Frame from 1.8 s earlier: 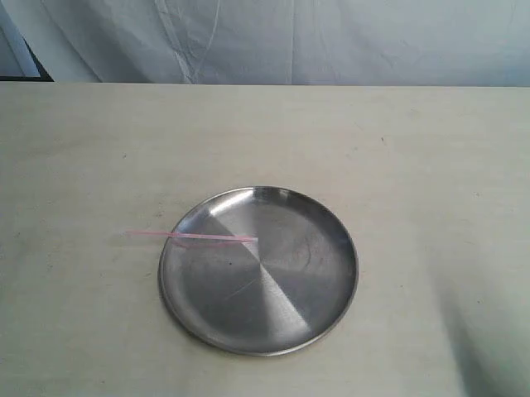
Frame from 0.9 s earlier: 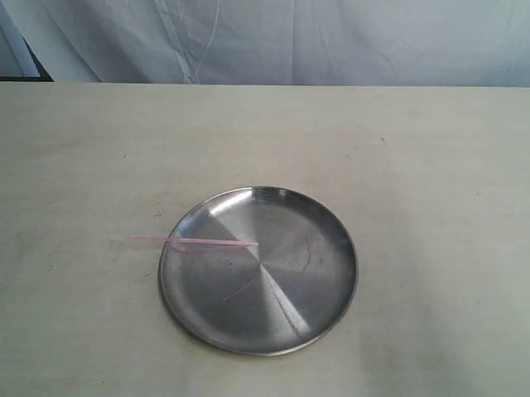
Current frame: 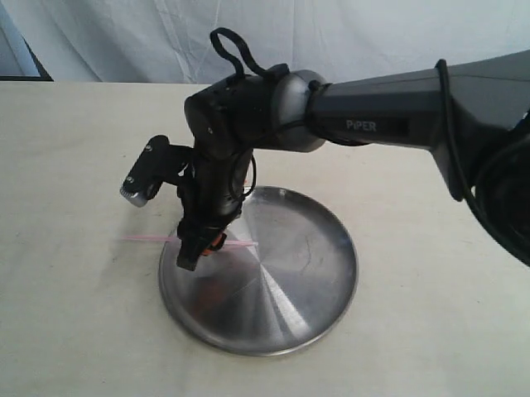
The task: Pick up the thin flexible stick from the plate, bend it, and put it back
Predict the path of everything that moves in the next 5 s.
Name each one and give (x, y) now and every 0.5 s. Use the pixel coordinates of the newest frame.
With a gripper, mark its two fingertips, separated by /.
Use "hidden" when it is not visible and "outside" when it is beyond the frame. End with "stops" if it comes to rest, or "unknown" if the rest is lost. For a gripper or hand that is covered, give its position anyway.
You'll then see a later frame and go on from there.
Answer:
thin pink glow stick: (192, 241) (197, 237) (197, 235) (198, 232) (194, 188) (199, 154) (220, 173) (205, 228) (150, 205) (116, 156) (94, 193)
robot's left gripper: outside outside outside outside outside outside outside outside (80, 149)/(80, 149) (98, 144)/(98, 142) (101, 145)/(99, 133)
robot's right gripper: (196, 252)/(210, 219) (217, 245)/(218, 243) (204, 256)/(216, 231) (207, 243)/(209, 239) (215, 238)/(217, 235) (211, 159)/(213, 155) (239, 188)/(242, 184) (217, 260)/(221, 256) (145, 264)/(149, 261) (121, 204)/(126, 202) (97, 246)/(103, 242)

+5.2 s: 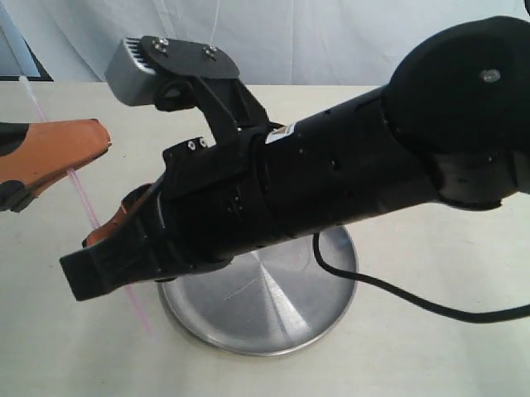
thin pink glow stick: (87, 205) (104, 226) (103, 230) (103, 187) (115, 174) (103, 180) (135, 159) (106, 185) (112, 173) (141, 138) (128, 142)
robot's left gripper: (105, 139)/(105, 138) (125, 160)/(125, 159) (125, 172)/(125, 171) (116, 116)/(115, 115) (143, 169)/(143, 168) (140, 129)/(140, 129) (137, 101)/(137, 100) (137, 153)/(137, 153) (128, 90)/(129, 89) (135, 71)/(135, 70) (151, 114)/(151, 113)
robot's right gripper: (86, 247)/(92, 244) (73, 268)/(133, 234) (94, 313)/(96, 311) (126, 270)/(128, 269) (89, 179)/(91, 178) (62, 304)/(64, 303) (177, 204)/(178, 202) (101, 230)/(103, 228) (102, 264)/(104, 262) (160, 210)/(162, 209) (147, 157)/(149, 156)

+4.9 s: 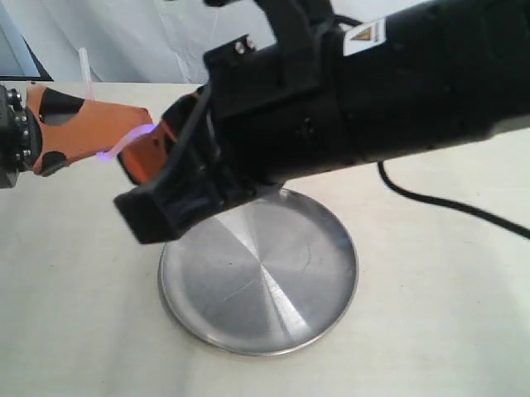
thin pink glow stick: (130, 138) (114, 166) (141, 159) (177, 184) (213, 216) (249, 248) (257, 253) stops
robot's left gripper: (152, 130)/(152, 130) (140, 105)/(140, 104) (148, 118)/(149, 117) (128, 59)/(139, 49) outside outside stops
robot's right gripper: (125, 158)/(127, 157) (86, 248)/(88, 247) (174, 215)/(175, 214) (198, 237)/(200, 235) (250, 251)/(251, 250) (267, 255)/(275, 246) (269, 204)/(270, 203) (317, 55)/(318, 54) outside outside outside

